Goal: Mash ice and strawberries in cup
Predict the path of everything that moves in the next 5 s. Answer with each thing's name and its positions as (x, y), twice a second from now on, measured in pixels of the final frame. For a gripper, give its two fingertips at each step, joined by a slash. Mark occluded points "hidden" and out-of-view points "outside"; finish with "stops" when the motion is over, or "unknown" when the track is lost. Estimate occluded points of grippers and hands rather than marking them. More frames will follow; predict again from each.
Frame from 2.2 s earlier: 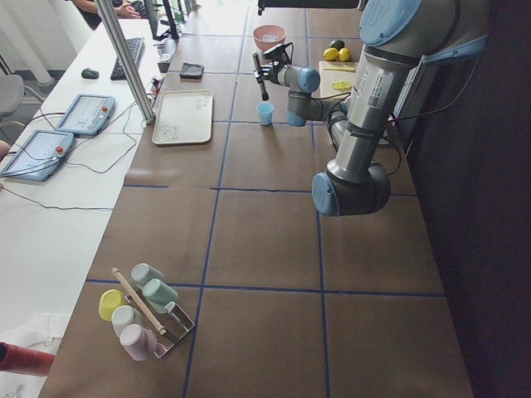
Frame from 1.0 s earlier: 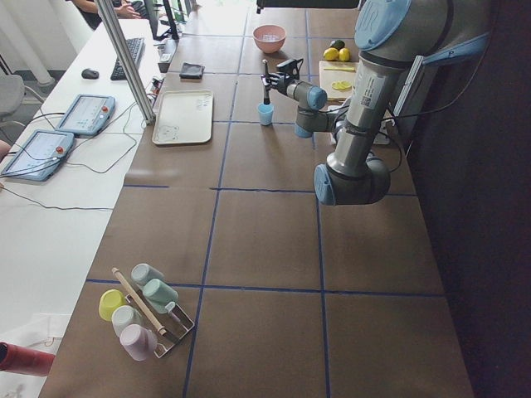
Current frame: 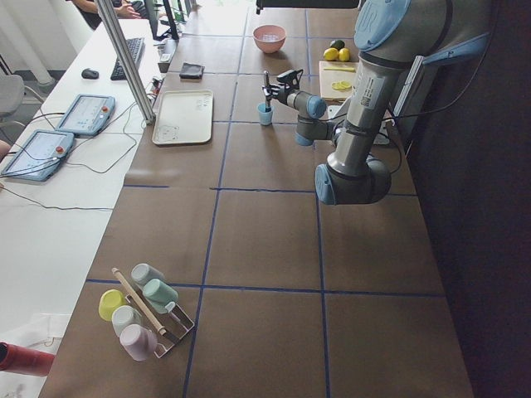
metal muddler with black tip: (267, 93) (267, 82) (265, 74) (257, 74) (243, 97) (238, 142) (240, 204) (247, 231) (254, 253) (255, 258) (255, 261)
robot's left gripper: (262, 87)/(267, 85) (263, 80)/(268, 78) (260, 67)/(265, 64) (249, 70)/(253, 68) (231, 103)/(235, 99) (214, 158)/(217, 153) (227, 208)/(228, 201) (248, 247)/(249, 240) (246, 261)/(247, 255) (244, 267)/(244, 260) (244, 270)/(245, 263)

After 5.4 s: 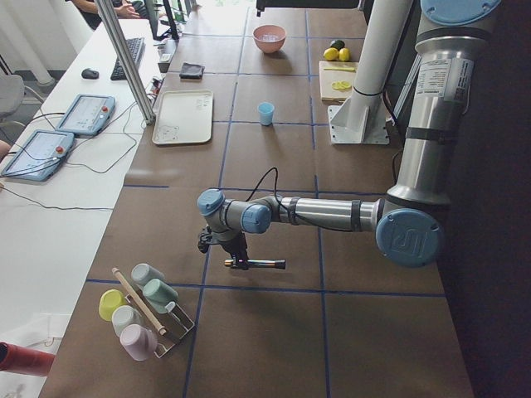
robot's left gripper: (247, 269)/(248, 262) (247, 269)/(248, 263) (246, 272)/(248, 259) (241, 261)/(245, 240) (238, 238)/(244, 216) (238, 251)/(245, 224) (238, 280)/(246, 250) (241, 286)/(246, 256) (239, 285)/(244, 255) (235, 287)/(240, 257) (236, 287)/(240, 257)
robot's right gripper: (258, 18)/(261, 13) (258, 18)/(261, 13) (257, 19)/(261, 13) (257, 18)/(261, 13) (259, 13)/(260, 7) (264, 7)/(264, 1) stops

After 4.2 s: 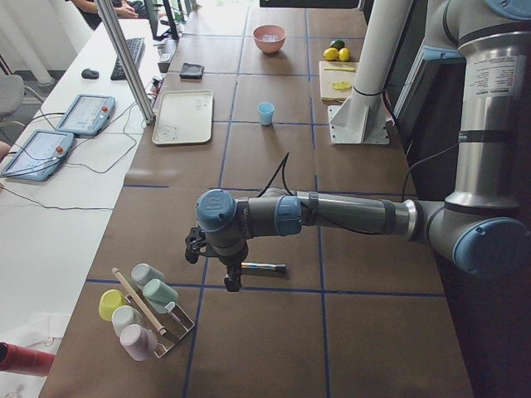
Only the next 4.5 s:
robot's left gripper: (238, 286)/(242, 256) (235, 287)/(240, 257) (237, 288)/(241, 258) (236, 285)/(242, 255) (241, 283)/(246, 254) (242, 277)/(248, 248) stops

